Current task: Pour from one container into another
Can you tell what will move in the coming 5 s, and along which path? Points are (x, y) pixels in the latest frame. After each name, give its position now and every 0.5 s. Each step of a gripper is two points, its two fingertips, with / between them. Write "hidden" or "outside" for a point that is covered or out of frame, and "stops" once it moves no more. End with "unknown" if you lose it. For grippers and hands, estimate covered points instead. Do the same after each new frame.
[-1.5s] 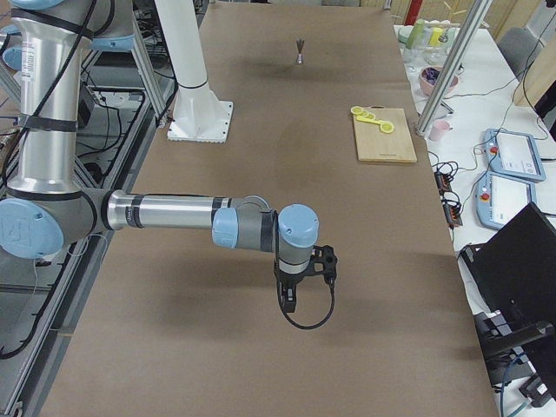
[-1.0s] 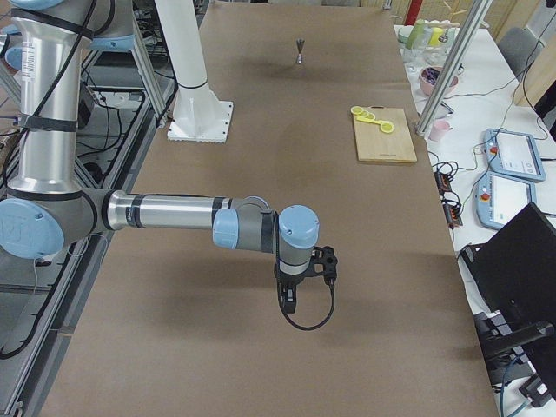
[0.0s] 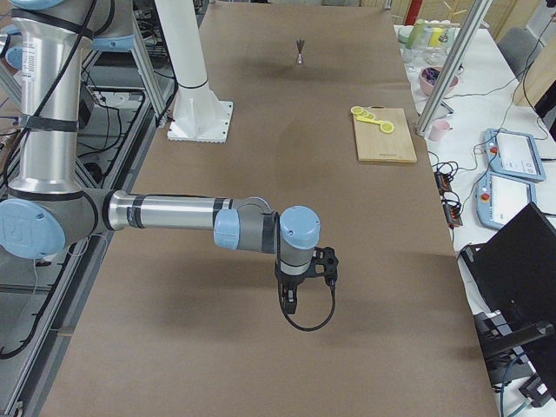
robot's left gripper: outside outside outside outside outside outside/(326, 8) (318, 9)/(317, 18) (314, 11)/(313, 21) (311, 17)/(310, 27) (307, 23)/(307, 32) (305, 31)/(304, 40)
robot's right gripper: (287, 276)/(288, 307) (288, 275)/(290, 307) (290, 273)/(291, 304) (293, 269)/(294, 300) (293, 269)/(295, 300) (294, 267)/(296, 298) (293, 264)/(299, 294) (289, 258)/(301, 286) (290, 260)/(307, 284) (286, 249)/(308, 266) (287, 242)/(308, 259)

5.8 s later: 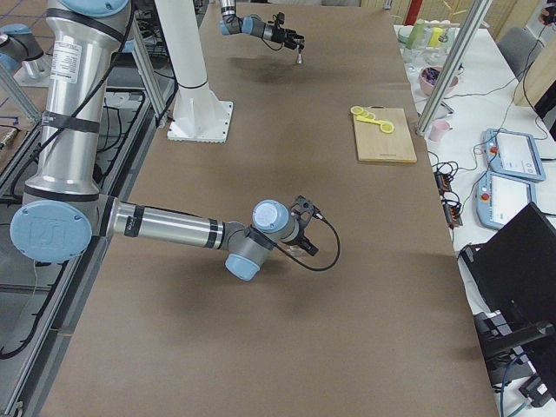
steel jigger: (300, 51) (300, 51) (300, 51) (300, 51) (300, 51) (300, 49) (300, 47) (300, 46) (298, 54) (302, 60) (309, 65)
robot's left gripper: (303, 41)/(303, 50) (303, 46)/(304, 54) (304, 49)/(304, 58) (304, 49)/(304, 58) (306, 52)/(306, 56) (306, 53)/(306, 55) (306, 52)/(306, 54) (306, 50)/(306, 51) (303, 60)/(303, 62) (306, 65)/(305, 67) (315, 67)/(313, 70)

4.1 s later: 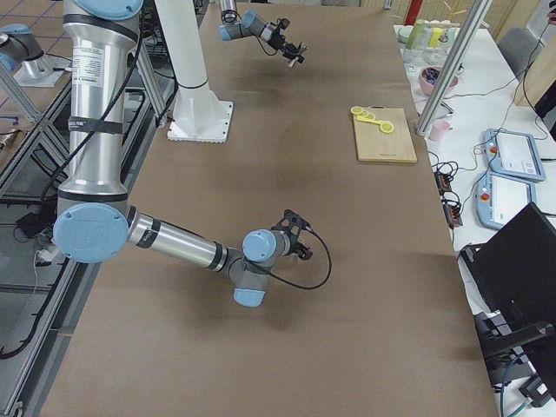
steel jigger: (297, 56) (304, 61) (311, 67) (316, 76) (319, 87) (322, 98) hidden hidden hidden hidden hidden
small clear glass cup: (298, 248) (298, 248) (298, 248) hidden hidden hidden hidden (319, 149) (317, 144) (315, 134) (312, 126)
robot's left gripper: (303, 63)/(302, 64) (309, 64)/(308, 66) (317, 71)/(315, 73) (325, 87)/(322, 89) (326, 101)/(323, 103) (324, 113)/(320, 114) (325, 119)/(321, 119) (323, 121)/(319, 122) (320, 125)/(316, 126) (317, 128)/(313, 129) (314, 131)/(310, 133)
robot's right gripper: (289, 236)/(308, 250) (290, 238)/(308, 251) (294, 239)/(305, 247) (294, 235)/(305, 243) (289, 223)/(301, 230) (303, 198)/(314, 205) (311, 178)/(322, 184) (316, 155)/(328, 160) (311, 134)/(323, 137) (307, 128)/(320, 130) (307, 123)/(320, 126)

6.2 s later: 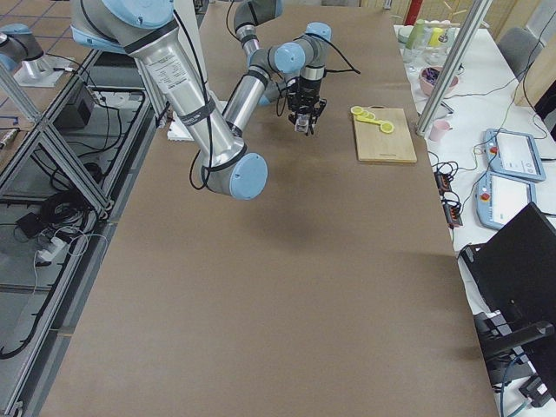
small clear glass cup: (302, 123) (305, 123) (308, 122) (308, 122) (307, 122) (307, 122) (307, 122) (312, 125) (317, 129) (312, 161) (307, 193)
robot's left gripper: (312, 137)/(307, 138) (312, 137)/(307, 138) (310, 137)/(306, 138) (309, 137)/(305, 138) (309, 137)/(305, 138) (309, 137)/(305, 138) (309, 137)/(305, 138) (310, 136)/(305, 137) (310, 131)/(306, 132) (316, 116)/(312, 118) (316, 99)/(313, 101)
robot's right gripper: (296, 122)/(309, 125) (299, 122)/(311, 125) (302, 122)/(314, 124) (302, 120)/(315, 123) (300, 120)/(313, 123) (300, 120)/(313, 122) (301, 121)/(314, 123) (307, 120)/(320, 121) (311, 130)/(325, 132) (308, 160)/(321, 162) (303, 195)/(316, 198)

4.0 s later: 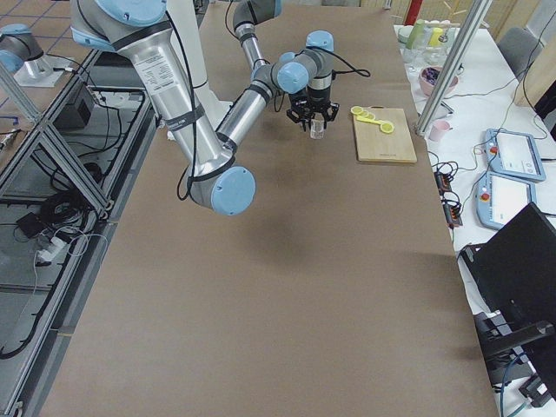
steel jigger: hidden hidden hidden (308, 67) (308, 55) (308, 43) (306, 37) (304, 39) (301, 41) stops
small clear glass cup: (317, 129) (312, 160) (308, 192) (304, 217) (302, 223) (301, 229) stops
robot's left gripper: (310, 131)/(306, 132) (316, 117)/(312, 118) (316, 100)/(313, 101) (312, 77)/(309, 78) (309, 56)/(306, 58) (314, 45)/(312, 47) (313, 43)/(311, 45) (311, 45)/(310, 47) (307, 47)/(307, 49) stops
robot's right gripper: (311, 130)/(324, 131) (308, 159)/(321, 161) (303, 194)/(316, 197) (300, 210)/(313, 214) (296, 218)/(309, 222) (294, 222)/(307, 226) (292, 226)/(306, 230) (285, 224)/(308, 232) (285, 228)/(308, 239) (275, 256)/(296, 274) (278, 279)/(289, 308)

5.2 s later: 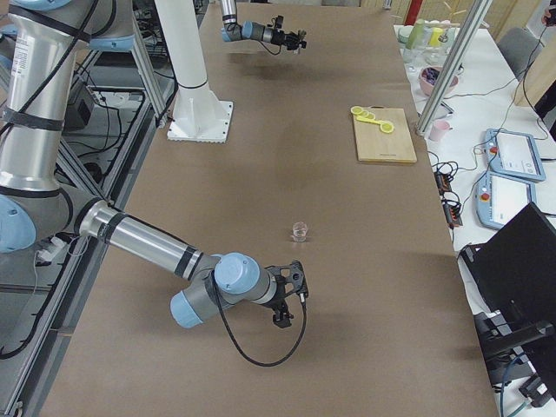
robot's left gripper: (306, 47)/(306, 49) (306, 50)/(306, 52) (306, 51)/(306, 53) (306, 51)/(306, 53) (306, 51)/(306, 54) (306, 51)/(305, 55) (304, 48)/(303, 57) (303, 46)/(302, 56) (303, 39)/(301, 48) (302, 30)/(299, 39) (300, 35)/(295, 43)
robot's right gripper: (284, 285)/(291, 316) (293, 281)/(293, 312) (284, 263)/(280, 293) (274, 253)/(272, 281) (263, 246)/(262, 274) (260, 248)/(255, 276) (259, 254)/(254, 283) (260, 256)/(254, 285) (264, 255)/(258, 285) (265, 258)/(259, 288) (268, 262)/(262, 292)

